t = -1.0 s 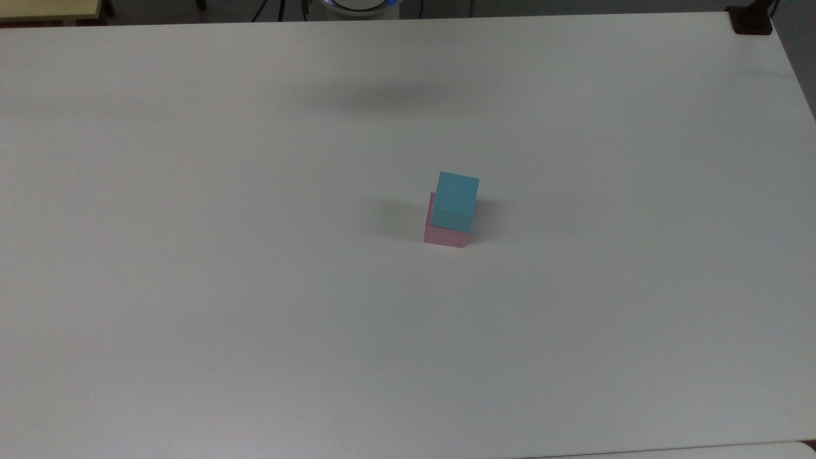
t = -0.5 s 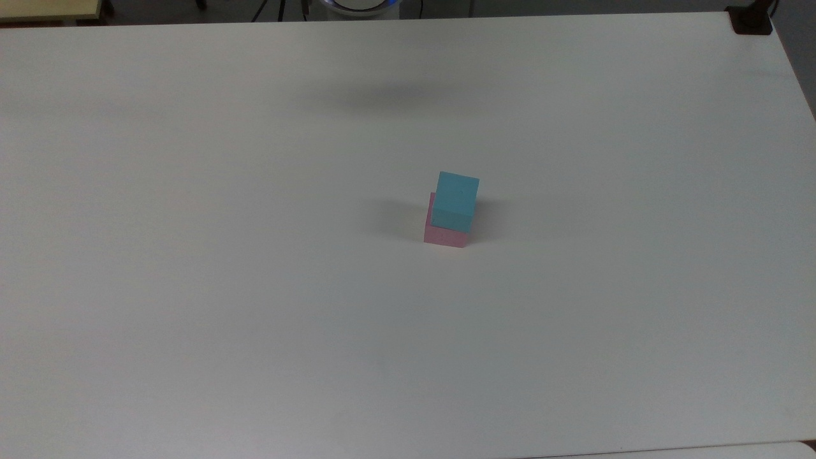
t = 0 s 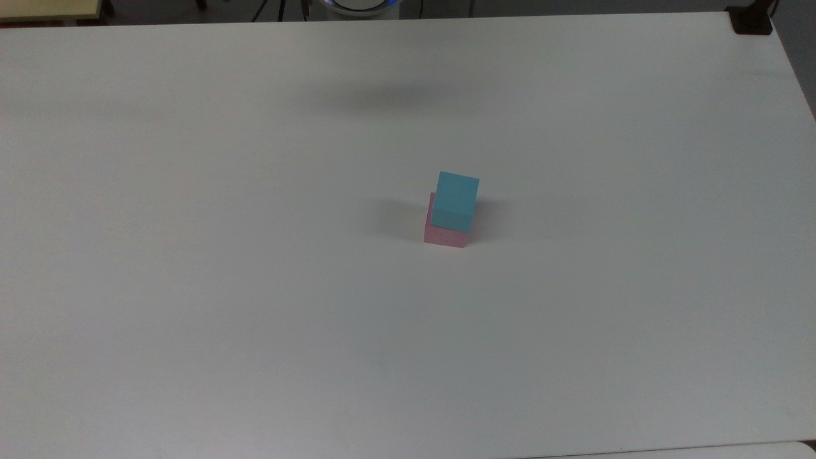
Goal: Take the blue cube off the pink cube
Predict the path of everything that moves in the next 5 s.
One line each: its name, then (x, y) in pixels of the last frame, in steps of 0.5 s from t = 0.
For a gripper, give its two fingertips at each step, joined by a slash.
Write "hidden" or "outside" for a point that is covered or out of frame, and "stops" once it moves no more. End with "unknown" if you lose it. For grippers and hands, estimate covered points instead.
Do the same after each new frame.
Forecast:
blue cube: (455, 201) (455, 201) (455, 201) (455, 201) (455, 201) (455, 201) (455, 201) (452, 202) (425, 203) (334, 215) (280, 216)
robot gripper: outside (247, 32)/(326, 33) (333, 102)/(407, 105) (401, 173)/(468, 182) (415, 186)/(481, 196) (424, 190)/(490, 201) (426, 193)/(490, 206) (427, 201)/(476, 211) (402, 200)/(447, 212) (310, 219)/(355, 223) (256, 221)/(301, 223)

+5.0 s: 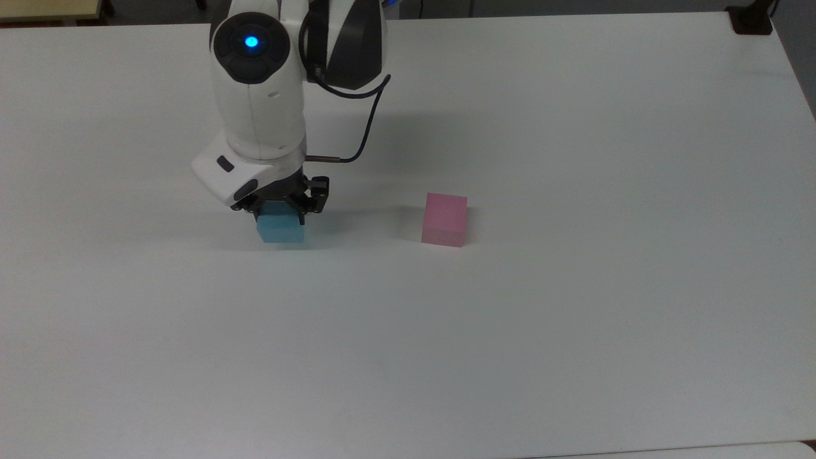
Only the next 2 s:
blue cube: (281, 215) (262, 223) (254, 256) stops
robot gripper: (256, 221)/(302, 223) (237, 225)/(283, 229) (220, 254)/(274, 258) (207, 251)/(273, 259) (203, 149)/(279, 162)

